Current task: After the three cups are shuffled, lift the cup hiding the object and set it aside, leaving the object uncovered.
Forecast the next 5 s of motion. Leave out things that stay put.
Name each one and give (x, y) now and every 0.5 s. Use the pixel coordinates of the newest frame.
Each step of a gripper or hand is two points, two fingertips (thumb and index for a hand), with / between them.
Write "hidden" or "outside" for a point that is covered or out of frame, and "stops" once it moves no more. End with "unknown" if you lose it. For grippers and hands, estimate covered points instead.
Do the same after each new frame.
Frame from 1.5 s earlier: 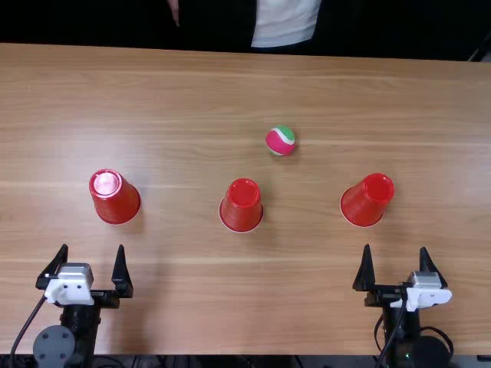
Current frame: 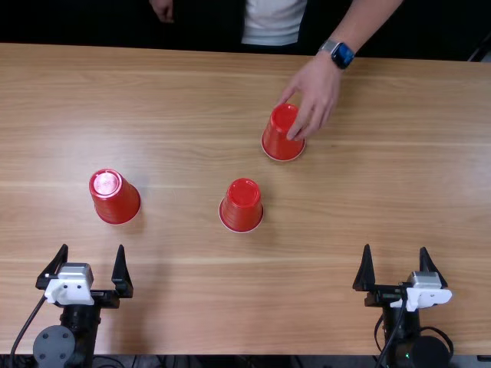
red plastic cup: (283, 133) (321, 167) (359, 202) (319, 184) (266, 158) (213, 164) (159, 183) (128, 189) (142, 172) (229, 157) (305, 161)
red plastic cup: (115, 197) (115, 197) (115, 197) (171, 225) (235, 257) (280, 246) (318, 220) (337, 211) (319, 236) (216, 236) (134, 221)
hand on the left: (170, 19)/(163, 21) (162, 22)/(152, 23) (153, 26)/(141, 26) (182, 108)/(183, 119) (216, 203)/(234, 227) (232, 201)/(254, 222) (243, 165)/(263, 178) (222, 136)/(242, 148) (139, 124)/(161, 147) (193, 123)/(217, 142) (240, 107)/(257, 120)
hand on the right: (279, 104)/(290, 138) (314, 134)/(332, 164) (348, 164)/(375, 189) (311, 149)/(326, 171) (262, 128)/(262, 145) (233, 124)/(231, 139) (211, 126)/(212, 139) (216, 140)/(220, 157) (276, 177)/(283, 211) (208, 178)/(204, 221) (170, 143)/(161, 182)

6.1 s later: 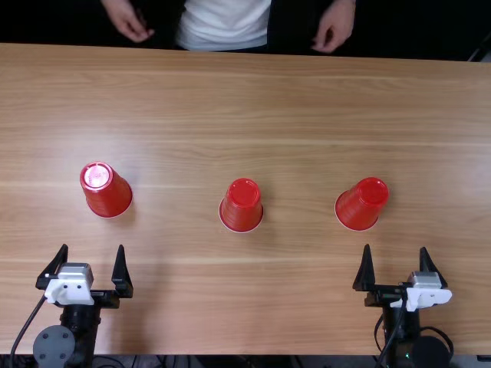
hand on the left: (152, 32)/(142, 40) (149, 40)/(142, 43) (168, 40)/(161, 43) (174, 37)/(168, 40) (172, 35)/(165, 37) (178, 37)/(171, 39) (182, 39)/(174, 41) (182, 40)/(174, 43) (183, 42)/(175, 44) stops
hand on the right: (316, 44)/(324, 51) (317, 23)/(323, 25) (327, 33)/(332, 37) (329, 34)/(334, 38) (331, 34)/(336, 38) (335, 32)/(338, 37) (336, 32)/(339, 37) (336, 33)/(340, 37) (336, 34)/(340, 38) stops
robot's left gripper: (69, 244)/(122, 245) (69, 244)/(121, 245) (66, 246)/(119, 245) (41, 253)/(103, 252) (26, 258)/(93, 254) (32, 254)/(97, 249) (37, 262)/(100, 256) (40, 261)/(102, 255) stops
robot's right gripper: (368, 244)/(422, 246) (368, 244)/(421, 246) (377, 243)/(433, 245) (392, 238)/(455, 239) (391, 243)/(455, 240) (387, 242)/(448, 239) (374, 232)/(430, 227) (359, 198)/(409, 194) (349, 190)/(396, 186) (343, 198)/(387, 195) (351, 198)/(378, 196)

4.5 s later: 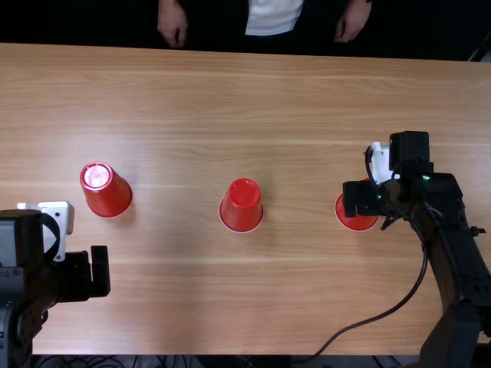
red plastic cup: (361, 204) (360, 204) (367, 187) (396, 188) (408, 224) (404, 241) stops
robot's left gripper: (42, 260)/(105, 256) (42, 259)/(105, 255) (51, 256)/(112, 255) (56, 254)/(118, 255) (56, 254)/(118, 255) (57, 254)/(118, 255) (58, 254)/(119, 256) (58, 254)/(119, 255) (58, 255)/(119, 257) (55, 258)/(117, 259) (50, 273)/(113, 274)
robot's right gripper: (344, 198)/(386, 195) (351, 198)/(378, 196) (358, 180)/(387, 177) (394, 186)/(425, 187) (407, 220)/(437, 225) (394, 242)/(423, 248) (391, 232)/(427, 240) (390, 230)/(433, 239) (373, 201)/(424, 200) (335, 210)/(384, 202) (349, 244)/(403, 236)

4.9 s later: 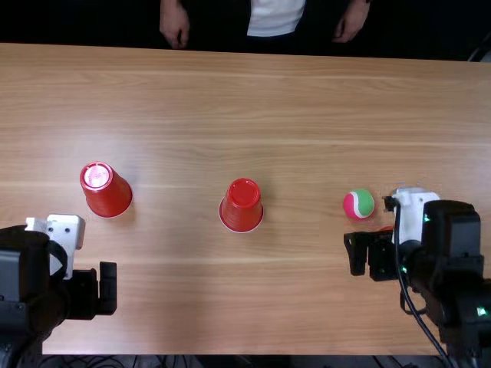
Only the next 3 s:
robot's left gripper: (51, 264)/(114, 266) (53, 298)/(114, 299) (53, 311)/(111, 309) (57, 280)/(114, 279) (62, 247)/(117, 247) (68, 246)/(121, 246) (68, 245)/(121, 245)
robot's right gripper: (345, 237)/(397, 229) (354, 276)/(408, 265) (354, 294)/(408, 285) (368, 286)/(424, 283) (379, 248)/(440, 245) (361, 246)/(414, 243) (360, 246)/(414, 244)

